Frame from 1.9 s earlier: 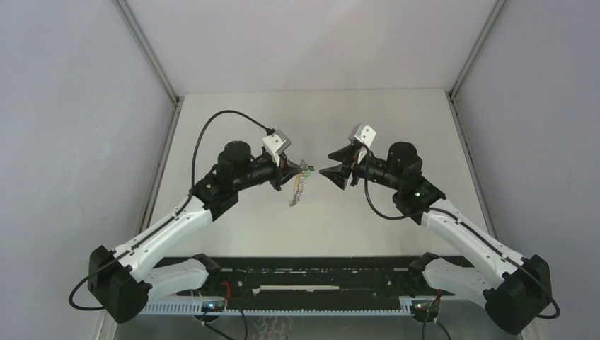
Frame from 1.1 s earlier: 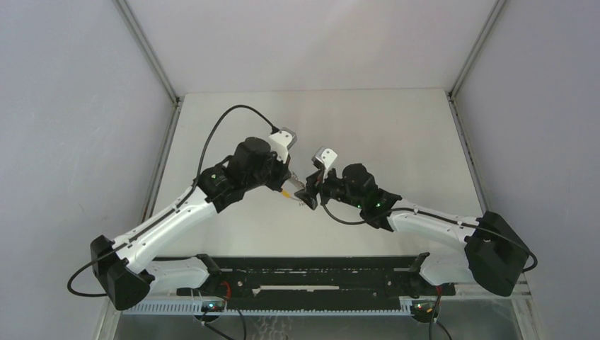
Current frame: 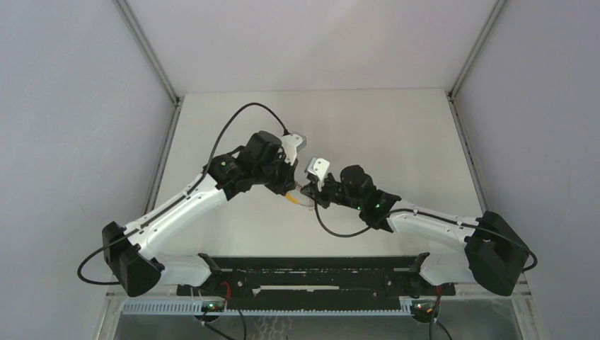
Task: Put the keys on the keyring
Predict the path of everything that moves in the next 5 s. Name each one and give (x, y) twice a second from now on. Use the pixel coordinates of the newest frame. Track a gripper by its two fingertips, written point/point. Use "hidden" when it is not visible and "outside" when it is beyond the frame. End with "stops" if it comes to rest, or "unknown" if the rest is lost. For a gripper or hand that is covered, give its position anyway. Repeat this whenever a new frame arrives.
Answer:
large keyring with yellow grip: (300, 196) (294, 207) stops
robot's right gripper: (302, 188)/(303, 187) (310, 188)/(314, 177) (304, 203)/(306, 186) (300, 204)/(299, 188) (298, 207)/(297, 195) (303, 208)/(301, 194) (298, 203)/(296, 189) (298, 207)/(297, 198) (302, 210)/(301, 203) (297, 194)/(297, 186) (294, 195)/(293, 189)

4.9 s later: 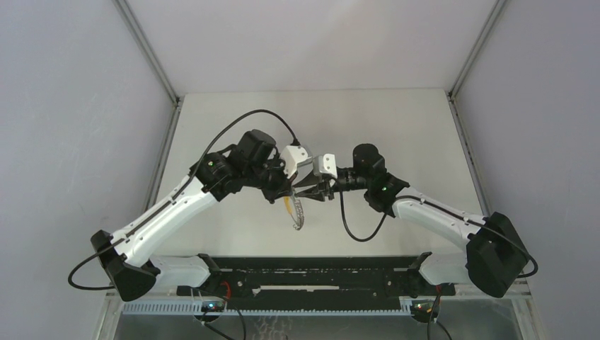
large keyring with yellow grip: (294, 209) (294, 209) (296, 209) (296, 210) (296, 207) (300, 195) (302, 190) (306, 192) (306, 193) (306, 198) (306, 201)
robot's left gripper: (292, 193)/(292, 193) (290, 195)/(290, 195) (293, 194)/(293, 194) (294, 195)/(294, 195) (294, 191)/(295, 193) (287, 176)/(293, 185) (294, 169)/(299, 178) (300, 174)/(302, 179) (303, 180)/(303, 181) stops
robot's right gripper: (294, 194)/(293, 187) (294, 194)/(293, 188) (295, 192)/(295, 187) (295, 195)/(294, 190) (296, 191)/(296, 190) (306, 179)/(306, 178) (306, 174)/(306, 174) (307, 174)/(307, 174) (305, 176)/(305, 176) (305, 181)/(305, 181) (306, 184)/(306, 181)

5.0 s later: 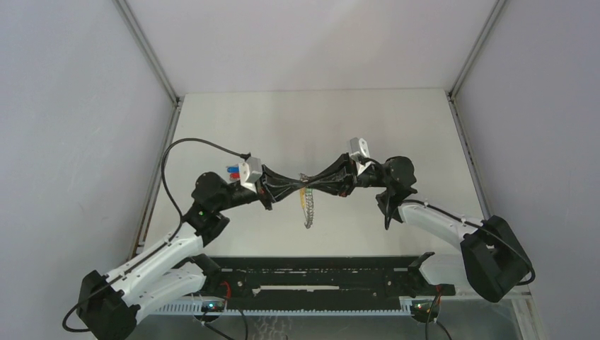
large keyring with yellow grip: (307, 201) (301, 204) (304, 207) (309, 212) (311, 213) (313, 209) (315, 204) (317, 199) stops
robot's left gripper: (304, 183)/(304, 183) (295, 179)/(295, 179) (298, 194)/(298, 194) (307, 197)/(307, 197) (306, 198)/(307, 198) (302, 189)/(306, 198) (295, 184)/(300, 195) (283, 174)/(293, 186) (282, 170)/(293, 182) (247, 164)/(262, 164) (222, 176)/(234, 172)
robot's right gripper: (306, 183)/(305, 181) (314, 189)/(314, 179) (305, 192)/(305, 183) (305, 201)/(304, 197) (306, 200)/(306, 199) (308, 196)/(308, 196) (309, 195)/(309, 195) (314, 190)/(314, 189) (315, 189)/(314, 189) (316, 184)/(316, 183) (317, 185)/(317, 184)

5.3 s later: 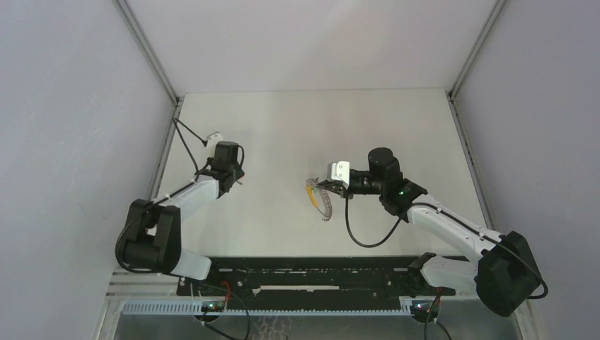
key with blue tag: hidden hidden hidden hidden hidden hidden hidden (248, 175) (262, 178) (266, 182) (269, 185)
robot's left gripper: (228, 174)/(235, 170) (229, 175)/(235, 172) (235, 161)/(239, 159) (236, 166)/(238, 165) (236, 166)/(238, 165) (239, 165)/(241, 165) (240, 166)/(241, 166) (250, 168)/(250, 168) (270, 171)/(270, 171) (267, 174)/(270, 173) (270, 182)/(273, 180)

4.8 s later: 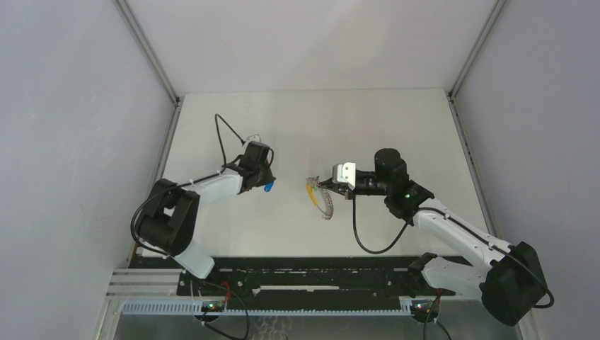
key with blue tag: (269, 185) (269, 185) (270, 183) (276, 177) (282, 173) (282, 173) (281, 173) (280, 172) (280, 170) (275, 182) (273, 198)
robot's left gripper: (268, 178)/(271, 177) (270, 178)/(273, 176) (261, 180)/(264, 177) (276, 174)/(280, 172) (274, 174)/(283, 173) (277, 161)/(283, 163) (280, 167)/(284, 169) (280, 167)/(282, 167) (280, 167)/(280, 167) (269, 174)/(269, 174) (267, 196)/(267, 196)

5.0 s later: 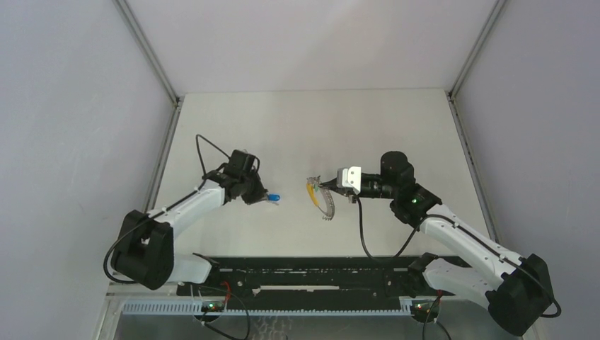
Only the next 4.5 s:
key with blue tag: (273, 199) (280, 198) (283, 198) (283, 198) (283, 198) (283, 198) (283, 198) (280, 190) (277, 177) (279, 177)
robot's left gripper: (267, 197)/(267, 197) (273, 200)/(274, 199) (268, 195)/(276, 190) (267, 186)/(278, 193) (274, 185)/(278, 196) (278, 188)/(278, 197) (285, 191)/(285, 201) (285, 178)/(287, 184) (278, 166)/(284, 174) (267, 172)/(270, 180)

